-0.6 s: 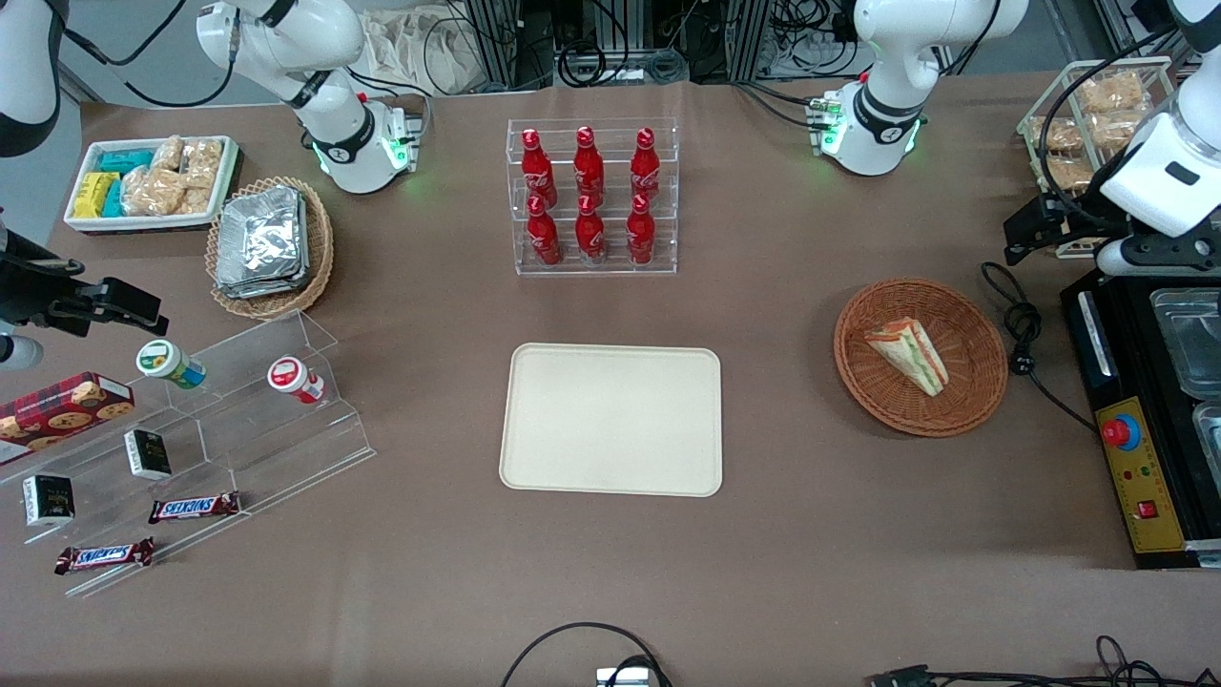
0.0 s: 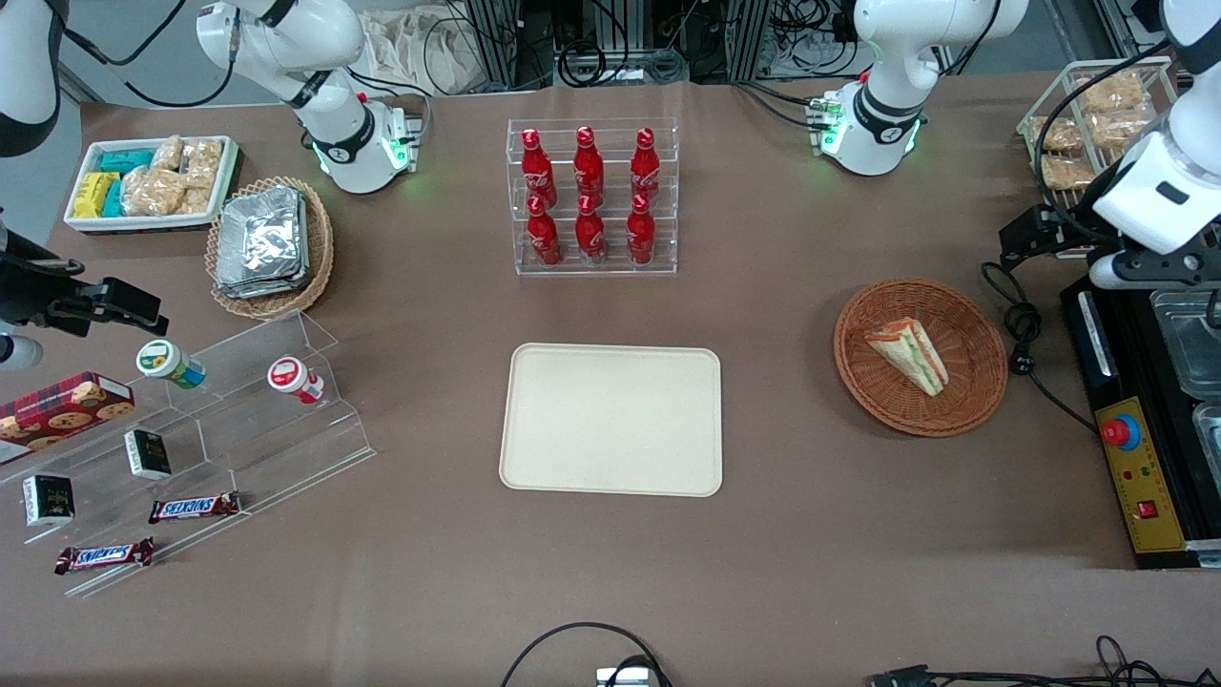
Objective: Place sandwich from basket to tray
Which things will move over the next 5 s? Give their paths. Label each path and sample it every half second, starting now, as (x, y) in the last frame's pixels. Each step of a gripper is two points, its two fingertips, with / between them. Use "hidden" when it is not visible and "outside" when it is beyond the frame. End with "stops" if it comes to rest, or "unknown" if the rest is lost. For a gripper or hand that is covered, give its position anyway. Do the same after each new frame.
wrapped triangular sandwich: (910, 355) (910, 355) (910, 355) (910, 355) (910, 355) (910, 355) (910, 355) (917, 353) (905, 350) (844, 349) (769, 365)
gripper: (1006, 265)/(1085, 263) (965, 304)/(1030, 289) (931, 329)/(980, 303) (909, 337)/(947, 307) (895, 346)/(929, 316) (886, 357)/(917, 328) (890, 353)/(906, 338) (900, 346)/(909, 338) (901, 329)/(915, 325) (833, 325)/(851, 326) (752, 336)/(769, 340)

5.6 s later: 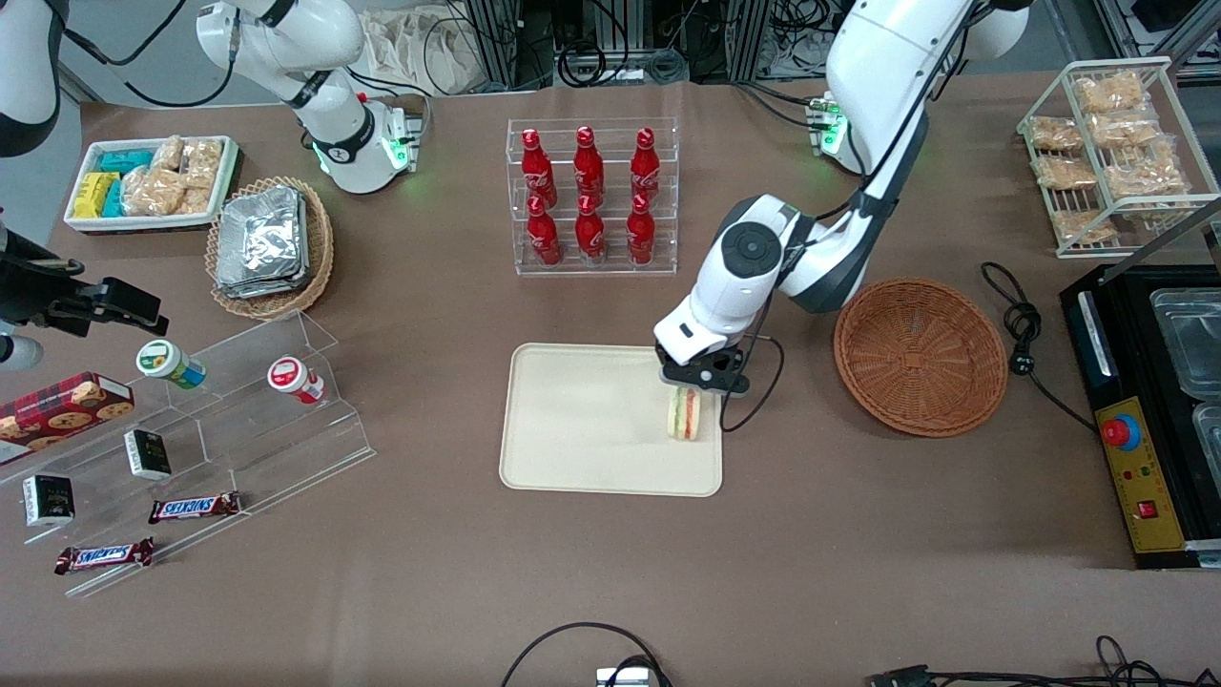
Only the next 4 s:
gripper: (678, 373)/(695, 377) (666, 380)/(682, 383) (656, 379)/(694, 387) (650, 391)/(703, 395) (705, 419)/(764, 412) (829, 412)/(895, 397) (885, 414)/(953, 395) (950, 391)/(1024, 377) (1017, 330)/(1098, 321)

